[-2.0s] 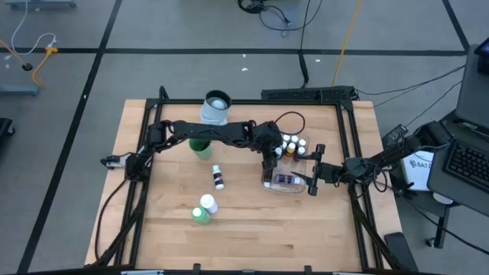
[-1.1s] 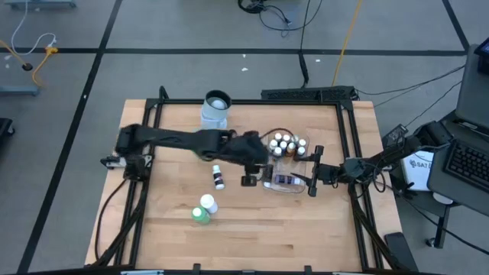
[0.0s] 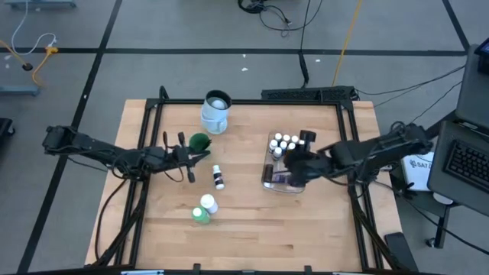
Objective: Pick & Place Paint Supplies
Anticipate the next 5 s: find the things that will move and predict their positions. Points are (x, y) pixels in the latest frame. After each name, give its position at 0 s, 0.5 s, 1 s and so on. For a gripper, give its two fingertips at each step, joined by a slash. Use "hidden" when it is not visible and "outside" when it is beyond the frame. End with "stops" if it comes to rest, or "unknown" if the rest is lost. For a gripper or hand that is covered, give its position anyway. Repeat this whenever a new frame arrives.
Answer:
robot's right gripper: (286, 155)/(288, 150) (286, 178)/(287, 172) (284, 181)/(284, 170) (285, 183)/(283, 173) (283, 185)/(281, 175) (284, 185)/(282, 175) (284, 187)/(282, 178) (284, 185)/(282, 177) (286, 184)/(285, 180) (279, 179)/(278, 175) (277, 170)/(276, 166)

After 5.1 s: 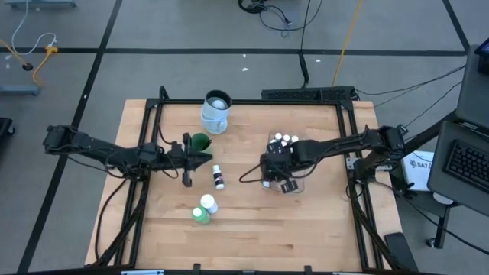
purple paint bottle with white cap: hidden hidden (272, 181) (268, 186) (262, 188) (260, 193) (260, 192) (260, 191) (263, 185) (267, 174) hidden
robot's left gripper: (212, 156)/(212, 157) (242, 173)/(242, 175) (258, 191)/(252, 208) (258, 188)/(252, 208) (263, 176)/(260, 195) (268, 173)/(263, 191) (272, 175)/(269, 187) (270, 182)/(268, 188) (269, 182)/(267, 187) (275, 167)/(273, 173) (299, 151)/(299, 157)
robot's right gripper: (275, 171)/(274, 167) (275, 174)/(274, 170) (277, 181)/(275, 178) (269, 189)/(267, 188) (263, 191)/(261, 192) (260, 195)/(259, 196) (261, 192)/(259, 194) (262, 192)/(260, 193) (269, 195)/(268, 193) (290, 194)/(291, 187) (303, 173)/(303, 172)

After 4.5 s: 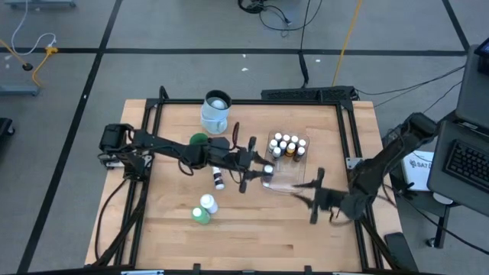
purple paint bottle with white cap: (267, 174) hidden hidden hidden hidden (289, 157) (289, 158) (290, 159) (290, 159) (290, 159) hidden
robot's left gripper: (275, 167)/(273, 173) (299, 151)/(299, 157) (297, 145)/(299, 150) (296, 149)/(298, 155) (293, 148)/(296, 153) (293, 149)/(295, 153) (292, 147)/(295, 154) (293, 149)/(296, 156) (286, 147)/(289, 153) (226, 157)/(226, 157) (227, 168)/(227, 169)
robot's right gripper: (290, 194)/(291, 187) (303, 173)/(303, 172) (303, 173)/(303, 173) (304, 172)/(304, 172) (304, 172)/(304, 172) (303, 170)/(303, 170) (303, 170)/(303, 170) (303, 170)/(303, 170) (302, 178)/(302, 178) (301, 179)/(301, 179) (288, 169)/(288, 169)

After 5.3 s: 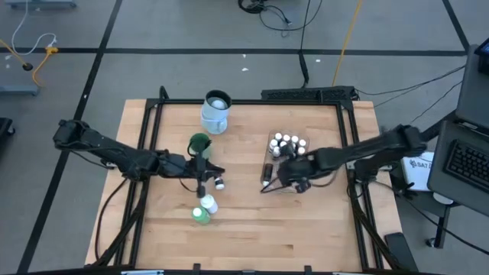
robot's right gripper: (283, 167)/(283, 167) (271, 174)/(266, 170) (270, 176)/(264, 172) (273, 179)/(267, 176) (274, 178)/(270, 176) (269, 176)/(269, 176) (271, 176)/(268, 175) (272, 176)/(266, 173) (272, 176)/(267, 175) (268, 178)/(262, 177) (267, 177)/(262, 175)

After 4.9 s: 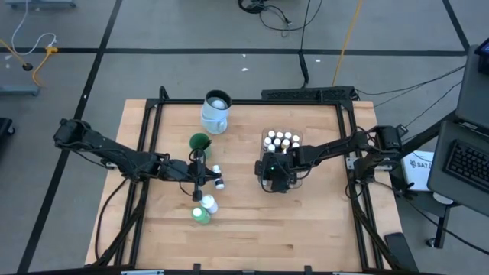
purple paint bottle with white cap: (286, 156) (287, 151) (288, 146) stops
clear plastic tray of paint bottles: (281, 160) (282, 155) (282, 150) stops
dark brown paint bottle: (265, 173) (266, 168) (266, 162) stops
robot's left gripper: (221, 176)/(221, 177) (221, 176)/(221, 177) (221, 176)/(221, 177) (221, 176)/(221, 177) (223, 174)/(223, 175) (204, 164)/(204, 164) (203, 162)/(203, 162) (209, 164)/(209, 165) (213, 160)/(213, 161) (221, 158)/(220, 159) (219, 156)/(210, 165)
robot's right gripper: (267, 175)/(262, 174) (275, 165)/(273, 164) (266, 161)/(266, 161) (259, 153)/(259, 153) (272, 148)/(272, 148) (309, 154)/(309, 154) (314, 151)/(314, 151) (312, 158)/(312, 158) stops

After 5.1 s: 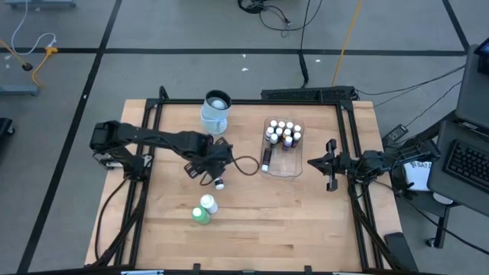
black bottle with white cap and label: (218, 177) (218, 177) (218, 177) (218, 177) hidden (231, 151) (234, 144) (241, 145) (251, 152) (255, 153) (256, 154)
robot's left gripper: (219, 156)/(208, 165) (218, 168)/(205, 173) (224, 170)/(211, 176) (223, 172)/(211, 177) (222, 167)/(217, 169) (229, 151)/(224, 154) (233, 140)/(232, 144) (239, 133)/(239, 138) (250, 144)/(250, 149) stops
robot's right gripper: (309, 160)/(309, 160) (309, 161)/(309, 161) (309, 161)/(309, 161) (308, 161)/(308, 161) (308, 162)/(308, 162) (307, 164)/(307, 159) (294, 171)/(295, 158) (261, 162)/(266, 149) (258, 167)/(262, 154) (258, 160)/(263, 149) (258, 159)/(260, 154)

